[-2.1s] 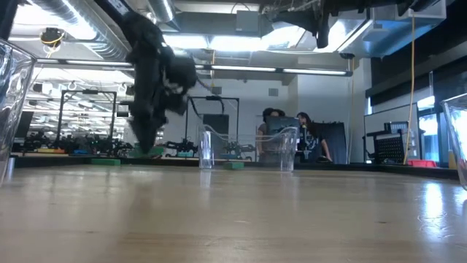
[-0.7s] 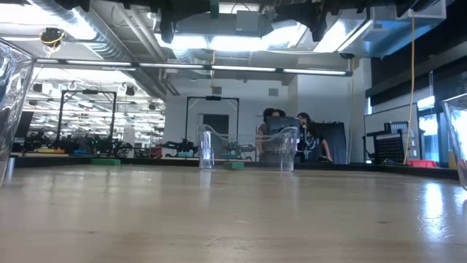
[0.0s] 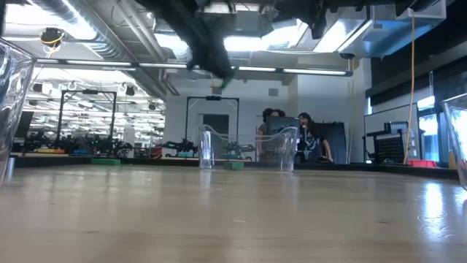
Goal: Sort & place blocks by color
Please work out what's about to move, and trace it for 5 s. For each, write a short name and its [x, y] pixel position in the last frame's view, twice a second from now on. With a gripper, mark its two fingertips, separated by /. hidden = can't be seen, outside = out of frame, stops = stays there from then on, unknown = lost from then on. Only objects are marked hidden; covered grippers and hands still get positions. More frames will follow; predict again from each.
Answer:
green block: [228, 77] [225, 133] [225, 152] [224, 165] stops
clear plastic bin: [11, 111] [11, 111] [11, 111] [11, 111] [11, 111] [11, 111] [11, 111] [11, 111] [11, 111] [15, 112] [21, 114]
robot's left gripper: [229, 77]/[232, 75] [226, 137]/[230, 137] [224, 139]/[233, 139] [229, 92]/[239, 87] [217, 10]/outside [196, 7]/outside [196, 10]/outside [136, 92]/[152, 89] [109, 140]/[118, 140] [106, 152]/[106, 152] [114, 153]/[114, 153]
robot's right gripper: outside/[277, 7] outside/[277, 8] outside/[277, 9] outside/[277, 10] outside/[277, 8] outside/[277, 7] outside/[277, 7] outside/[277, 7] outside/[277, 9] outside/[280, 18] [276, 1]/[280, 20]

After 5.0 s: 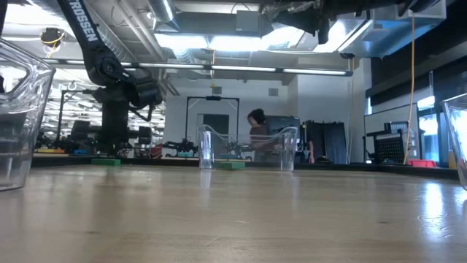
green block: [106, 161] [106, 161] [127, 163] [158, 166] [192, 171] [198, 175] [198, 175] [195, 157] [193, 140] [197, 101] [213, 42]
robot's left gripper: [114, 153]/[114, 153] [105, 161]/[105, 161] [126, 164]/[126, 164] [151, 166]/[151, 166] [161, 171]/[161, 171] [192, 130]/[193, 129] [206, 129]/[200, 122] [202, 176]/[192, 178] [189, 178]/[185, 179] [208, 88]/[209, 85] [217, 36]/[218, 29]

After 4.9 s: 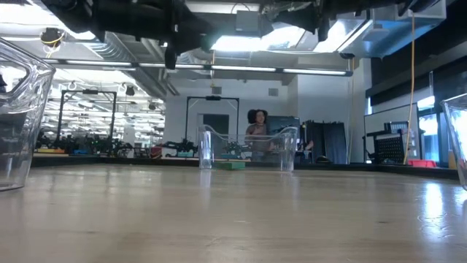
green block: [209, 42] [225, 42] [239, 112] [239, 128] [239, 143] [239, 159] stops
robot's left gripper: [216, 39]/[217, 32] [224, 48]/[226, 42] [245, 112]/[249, 110] [236, 148]/[241, 147] [232, 136]/[241, 135] [240, 51]/[246, 42] outside outside outside outside outside
robot's right gripper: [276, 0]/[280, 18] outside/[280, 18] outside/[280, 14] outside/[280, 14] outside/[280, 14] outside/[280, 12] outside/[277, 2] outside stops

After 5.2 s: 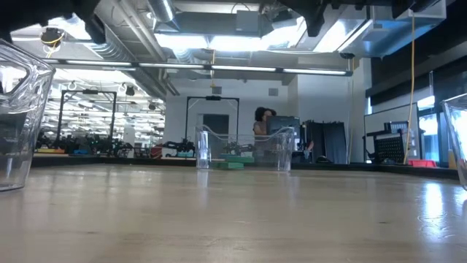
robot's left gripper: outside [117, 10]/[117, 10] [114, 64]/[114, 64] stops
robot's right gripper: outside outside/[277, 0] outside/[277, 2] outside/[277, 2] outside outside/[318, 10] [365, 17]/[364, 17] [370, 33]/[370, 33] [366, 70]/[366, 70] [369, 83]/[368, 85] [369, 83]/[367, 85]

